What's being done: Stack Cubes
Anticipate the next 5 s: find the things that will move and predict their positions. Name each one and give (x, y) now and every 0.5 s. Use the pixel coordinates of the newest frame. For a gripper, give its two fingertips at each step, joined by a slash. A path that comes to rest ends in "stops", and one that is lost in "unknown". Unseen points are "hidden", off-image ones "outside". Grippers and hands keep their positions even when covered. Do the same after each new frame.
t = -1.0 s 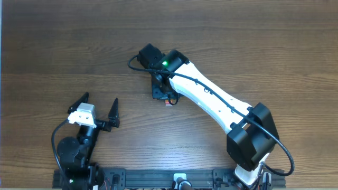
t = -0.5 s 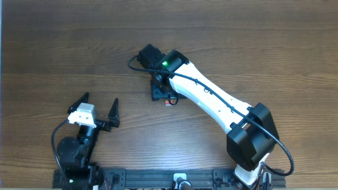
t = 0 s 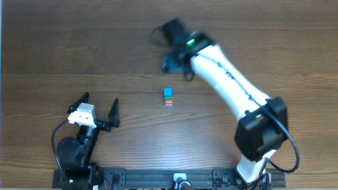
robot's right gripper: (169, 68)/(195, 67) (226, 46)/(253, 48) (244, 66)/(274, 70) (242, 89)/(273, 90) (238, 90)/(268, 90) (233, 93)/(261, 92) (231, 96)/(260, 94) stops

